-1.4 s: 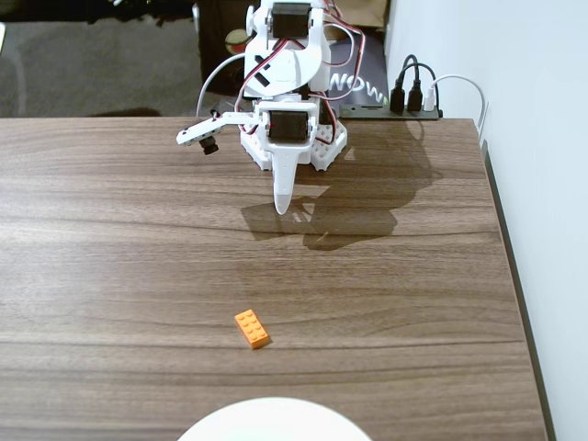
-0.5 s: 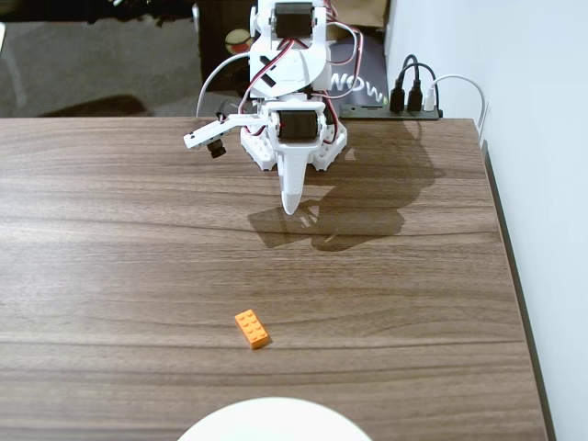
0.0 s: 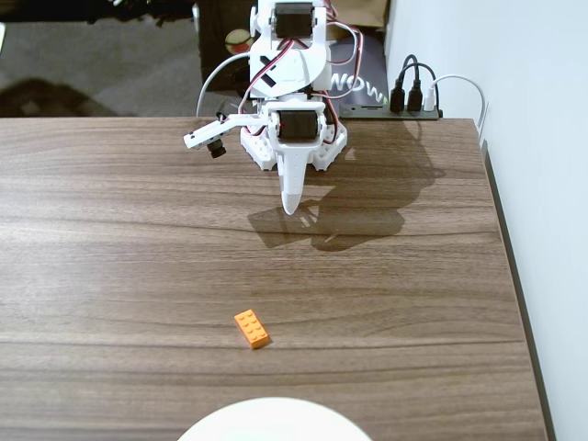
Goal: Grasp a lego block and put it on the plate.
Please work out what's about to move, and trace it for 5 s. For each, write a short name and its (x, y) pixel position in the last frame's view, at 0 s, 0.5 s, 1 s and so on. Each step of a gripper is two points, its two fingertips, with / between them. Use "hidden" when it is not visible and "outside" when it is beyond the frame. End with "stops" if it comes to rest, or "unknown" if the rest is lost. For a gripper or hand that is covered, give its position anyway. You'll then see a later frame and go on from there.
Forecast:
gripper: (290, 213)/(290, 213) (290, 213)/(290, 213) (290, 213)/(290, 213) (290, 213)/(290, 213) (267, 211)/(267, 211) (228, 216)/(228, 216) (202, 231)/(202, 231) (192, 245)/(192, 245) (184, 263)/(184, 263) (206, 273)/(206, 273) (214, 258)/(214, 258)

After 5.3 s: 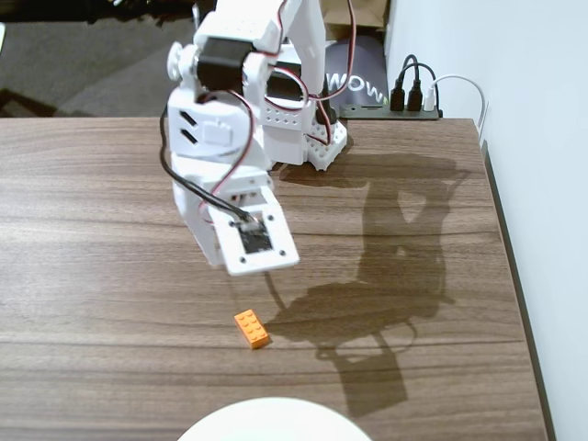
gripper: (215, 266)/(215, 266) (237, 283)/(237, 283) (249, 285)/(249, 285) (245, 282)/(247, 281) (237, 281)/(260, 274) (236, 286)/(305, 271) (231, 305)/(305, 285) (229, 328)/(300, 303) (231, 334)/(300, 308) (231, 339)/(277, 323) (235, 340)/(249, 336)

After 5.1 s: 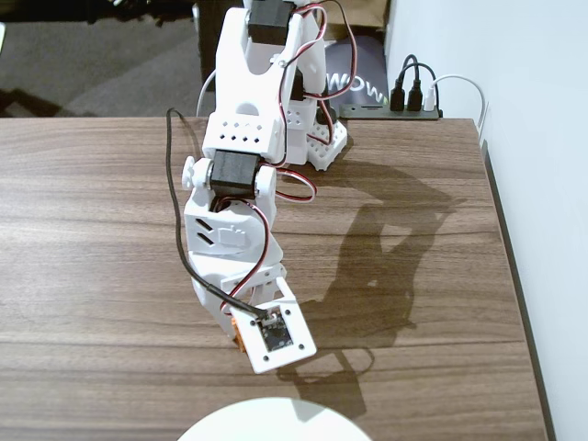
orange lego block: (244, 333) hidden (232, 339) (234, 358) (253, 407) (266, 434) (266, 438) hidden hidden hidden hidden
gripper: (235, 340)/(246, 336) (235, 341)/(247, 338) (228, 340)/(242, 340) (227, 355)/(242, 356) (248, 418)/(263, 419) outside outside (254, 439)/outside (258, 369)/(270, 371) (281, 318)/(281, 318) (285, 267)/(286, 267)

